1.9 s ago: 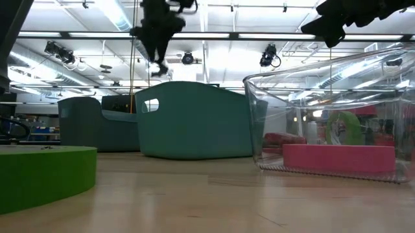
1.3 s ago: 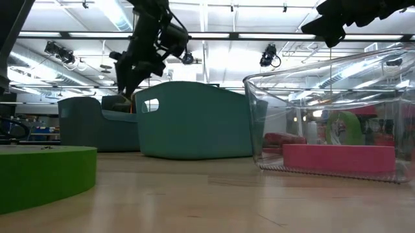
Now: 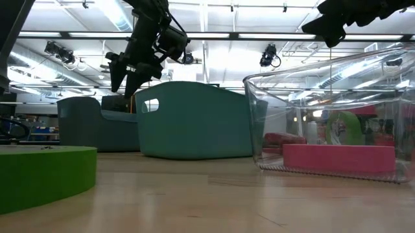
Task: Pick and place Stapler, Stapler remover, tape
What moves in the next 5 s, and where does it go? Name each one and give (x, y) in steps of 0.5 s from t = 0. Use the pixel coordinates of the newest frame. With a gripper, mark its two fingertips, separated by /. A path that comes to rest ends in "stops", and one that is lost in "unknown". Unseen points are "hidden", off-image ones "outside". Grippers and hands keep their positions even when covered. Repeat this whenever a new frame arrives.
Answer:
robot's left gripper: (112, 92)/(124, 98) (129, 80)/(143, 83) (151, 59)/(164, 58) (159, 39)/(164, 25) outside outside (112, 13)/outside (107, 53)/(54, 26) (64, 136)/outside (31, 171)/outside (40, 171)/outside

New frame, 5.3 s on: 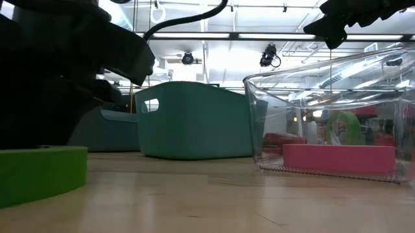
narrow green tape roll: (39, 174) (49, 122) (170, 30) (246, 19) (274, 18) (301, 17) (320, 29) (333, 39) (338, 68) (344, 115) (347, 134)
robot's left gripper: (40, 171)/(14, 176) (71, 146)/(54, 145) (190, 67)/(187, 59) (247, 47)/(249, 39) (274, 40)/(278, 32) (291, 34)/(296, 26) (306, 57)/(313, 50) (311, 65)/(318, 58) (307, 69)/(322, 54) (305, 70)/(323, 52) (286, 50)/(301, 30)
robot's right gripper: (319, 14)/(305, 32) (319, 14)/(305, 32) (319, 13)/(305, 32) (321, 4)/(307, 22) outside/(319, 3) outside outside stops

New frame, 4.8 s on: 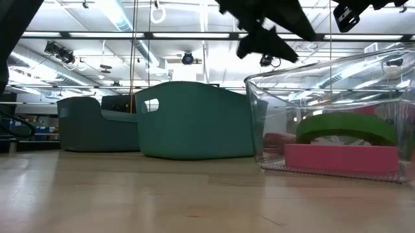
robot's left gripper: (297, 59)/(313, 39) (276, 42)/(289, 23) (274, 32)/(278, 26) (265, 48)/(266, 47) (210, 36)/(210, 36) (178, 24)/(178, 24) (183, 13)/(183, 12) (183, 7)/(183, 6) (184, 8)/(183, 7) stops
robot's right gripper: outside (329, 1)/(329, 1) (329, 4)/(329, 4) (330, 7)/(330, 7) (330, 13)/(330, 13) (324, 22)/(324, 22) (314, 33)/(313, 36) (304, 9)/(304, 14) (300, 25)/(300, 29) (311, 64)/(313, 66) (321, 85)/(329, 86)

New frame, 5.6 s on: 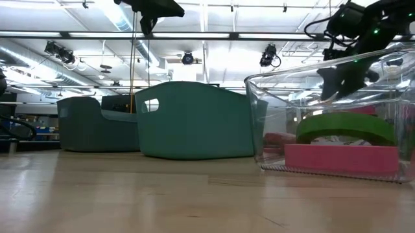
wide green tape roll: hidden hidden hidden hidden hidden (317, 99) (309, 75) (301, 50) (322, 25) (342, 17) (347, 41)
robot's right gripper: (322, 100)/(336, 99) (329, 112)/(343, 109) (329, 119)/(341, 117) (331, 119)/(338, 118) (330, 118)/(335, 117) (306, 81)/(311, 81) (296, 66)/(299, 69) (294, 37)/(293, 45) (315, 4)/(310, 16) outside/(324, 7) (339, 15)/(328, 29)

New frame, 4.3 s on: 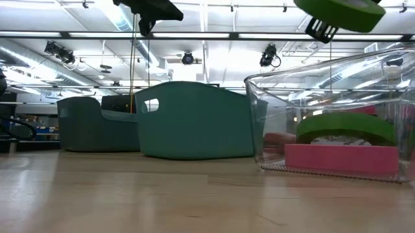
wide green tape roll: (339, 10) (346, 28) (348, 59) (351, 89) (349, 110) (346, 119) stops
robot's right gripper: outside/(322, 4) (335, 6)/(324, 20) (339, 32)/(328, 47) (339, 41)/(325, 64) (341, 36)/(321, 68) (324, 22)/(309, 48) (292, 44)/(289, 59) (285, 56)/(287, 67) (281, 75)/(287, 82) (296, 101)/(308, 104) (287, 109)/(301, 113)

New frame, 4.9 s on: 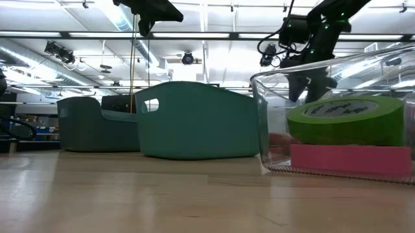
red stapler: (284, 143) (284, 143) (284, 143) (284, 143) (284, 143) (283, 139) (278, 113) (268, 91) (252, 73) (241, 57) (238, 50)
robot's left gripper: (183, 19)/(183, 18) (183, 19)/(183, 19) (183, 19)/(183, 19) (183, 19)/(183, 19) (183, 19)/(183, 19) (183, 20)/(183, 19) (183, 19)/(183, 19) (182, 20)/(183, 19) (182, 20)/(183, 19) (182, 20)/(183, 19) (170, 13)/(170, 13)
robot's right gripper: (291, 105)/(305, 109) (272, 123)/(286, 127) (269, 134)/(283, 137) (269, 139)/(282, 141) (271, 140)/(279, 141) (270, 133)/(276, 134) (267, 100)/(273, 103) (257, 79)/(261, 82) (246, 65)/(247, 67) (240, 36)/(237, 39) (239, 35)/(236, 38)

